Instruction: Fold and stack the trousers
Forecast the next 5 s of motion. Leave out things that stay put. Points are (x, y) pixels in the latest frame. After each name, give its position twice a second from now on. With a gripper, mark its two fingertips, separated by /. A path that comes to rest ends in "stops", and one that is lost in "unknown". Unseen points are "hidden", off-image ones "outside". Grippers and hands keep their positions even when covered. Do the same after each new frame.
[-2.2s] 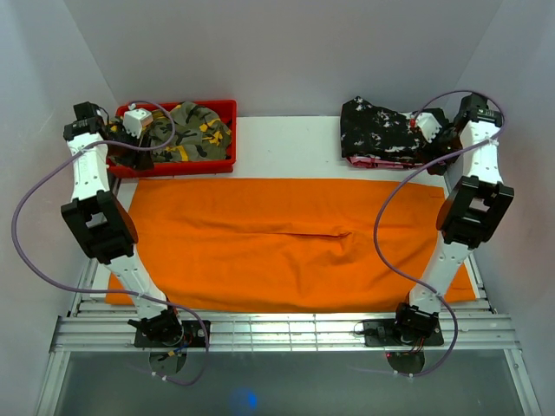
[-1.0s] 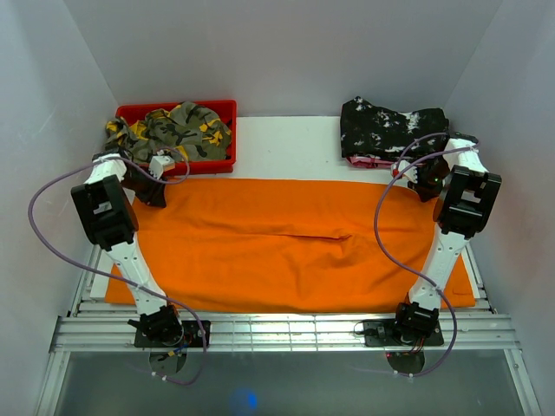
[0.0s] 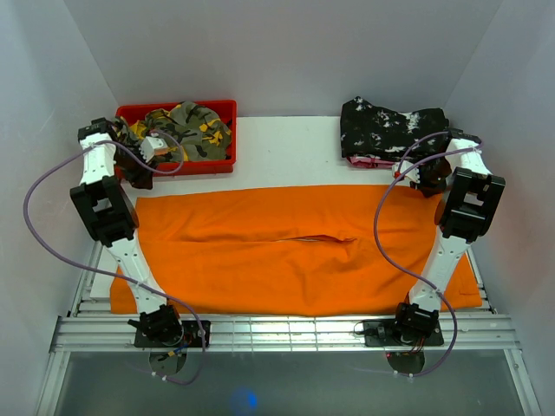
orange trousers: (294, 252) (294, 252) (294, 249) (292, 235) (294, 256) (298, 264) (299, 266) (298, 263) (290, 227) stops
robot's left gripper: (148, 178)/(153, 188) (147, 194)/(151, 203) (142, 200)/(142, 200) (128, 176)/(128, 176) (124, 266)/(124, 266) (105, 280)/(113, 290) (134, 246)/(141, 252) (148, 250)/(156, 249) (142, 203)/(152, 203) (131, 191)/(145, 199) (145, 235)/(153, 248)
robot's right gripper: (426, 197)/(426, 197) (426, 196)/(426, 196) (426, 191)/(426, 191) (438, 161)/(438, 161) (464, 239)/(464, 239) (466, 266)/(473, 241) (430, 237)/(432, 223) (423, 252)/(428, 242) (405, 215)/(413, 203) (422, 203)/(427, 185) (439, 232)/(441, 212)

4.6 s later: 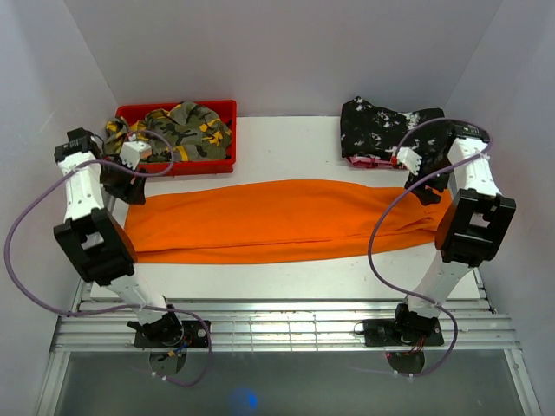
robot's left gripper: (131, 193)/(145, 202) (144, 234)/(152, 247) (140, 233)/(146, 247) (139, 238)/(144, 253) (135, 233)/(135, 233) (122, 216)/(122, 216) (115, 241)/(115, 241) (117, 262)/(126, 272) (88, 219)/(113, 226) (127, 215)/(135, 213) (120, 217)/(129, 215)
robot's right gripper: (423, 205)/(428, 187) (439, 233)/(441, 214) (450, 242)/(452, 220) (448, 242)/(449, 230) (449, 227)/(449, 227) (445, 214)/(445, 214) (442, 220)/(442, 219) (448, 230)/(448, 229) (450, 215)/(454, 193) (412, 207)/(419, 190) (411, 205)/(418, 187)

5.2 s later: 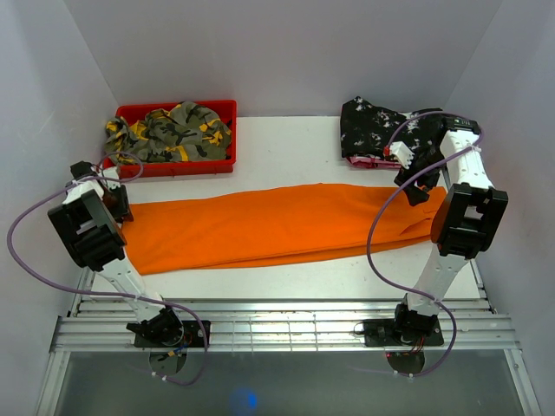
robot's left gripper: (123, 221)/(132, 218) (125, 219)/(131, 217) (127, 217)/(127, 216) (122, 206)/(122, 206) (124, 199)/(124, 199) (122, 207)/(135, 204) (125, 201)/(131, 200) (127, 198)/(127, 198) (120, 183)/(120, 183) (117, 193)/(137, 192) (240, 171)/(250, 184)
robot's right gripper: (411, 205)/(418, 187) (412, 205)/(419, 188) (413, 205)/(419, 188) (413, 209)/(419, 193) (414, 212)/(420, 196) (414, 214)/(419, 198) (414, 214)/(420, 198) (414, 213)/(420, 199) (414, 213)/(420, 199) (414, 210)/(420, 196) (397, 221)/(400, 214)

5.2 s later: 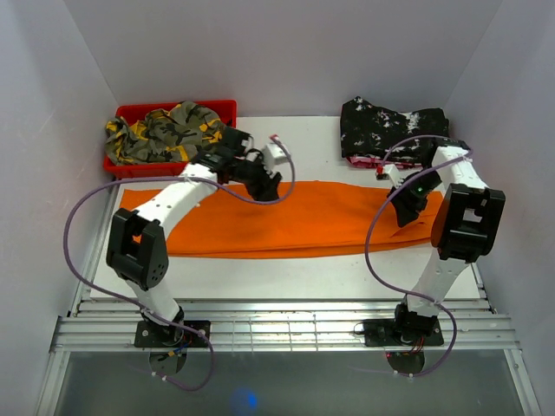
orange trousers: (278, 220) (278, 220) (278, 220) (279, 222) (279, 229) (279, 232) (279, 230) stops
robot's left gripper: (272, 185)/(279, 200) (316, 229)/(319, 243) (311, 239)/(314, 252) (311, 242)/(311, 242) (313, 237)/(313, 237) (304, 249)/(307, 259) (304, 248)/(307, 258) (302, 247)/(305, 258) (298, 251)/(300, 259) (319, 232)/(322, 242) (331, 244)/(333, 253)
robot's right gripper: (399, 226)/(403, 219) (430, 215)/(443, 211) (430, 231)/(443, 221) (425, 247)/(431, 229) (430, 228)/(430, 228) (431, 236)/(432, 231) (430, 233)/(433, 229) (433, 208)/(444, 196) (435, 251)/(441, 237) (435, 242)/(438, 230) (437, 231)/(437, 231)

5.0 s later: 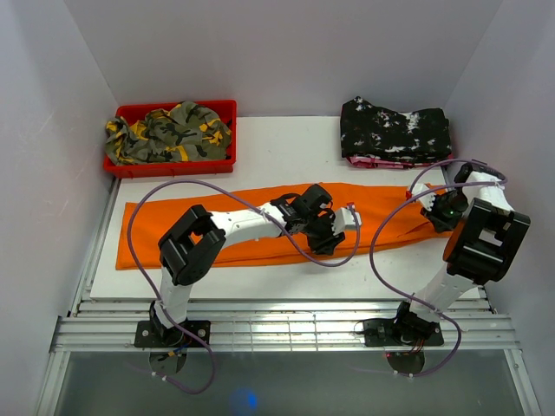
orange trousers: (281, 226) (282, 226) (283, 226) (283, 226) (283, 228) (283, 228) (283, 228) (273, 244) stops
robot's left gripper: (331, 244)/(333, 254) (332, 241)/(334, 251) (332, 245)/(332, 245) (333, 241)/(333, 241) (330, 259)/(331, 265) (328, 235)/(332, 256) (318, 240)/(322, 252) (301, 257)/(303, 276) (258, 155)/(274, 162) (270, 190)/(281, 190) (284, 187)/(288, 187)
robot's right gripper: (437, 231)/(437, 231) (437, 227)/(437, 227) (438, 221)/(438, 221) (438, 217)/(438, 217) (434, 225)/(437, 220) (442, 198)/(455, 186) (436, 222)/(446, 220) (418, 196)/(427, 191) (341, 193)/(345, 183) (324, 220)/(324, 216) (327, 218)/(327, 218)

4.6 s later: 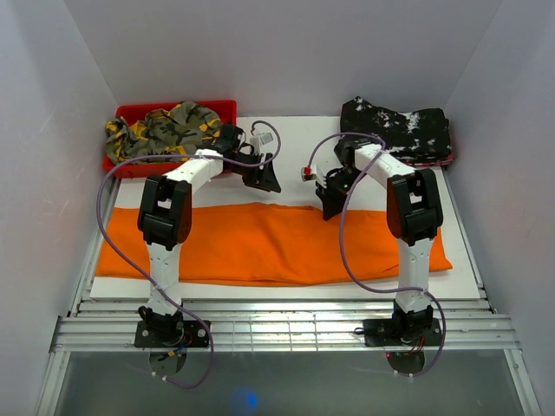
robot's left gripper: (271, 190)/(281, 190) (284, 189)/(288, 189) (288, 198)/(294, 198) (290, 213)/(298, 215) (301, 211)/(309, 214) (315, 225)/(325, 225) (317, 228)/(332, 225) (321, 226)/(337, 220) (324, 220)/(337, 211) (327, 223)/(340, 214) (331, 206)/(341, 195)
robot's right gripper: (324, 219)/(324, 216) (327, 219)/(327, 219) (326, 227)/(326, 227) (328, 224)/(328, 224) (330, 227)/(330, 227) (330, 226)/(330, 226) (330, 225)/(330, 225) (328, 221)/(328, 220) (338, 225)/(338, 221) (338, 234)/(338, 234) (338, 234)/(338, 234)

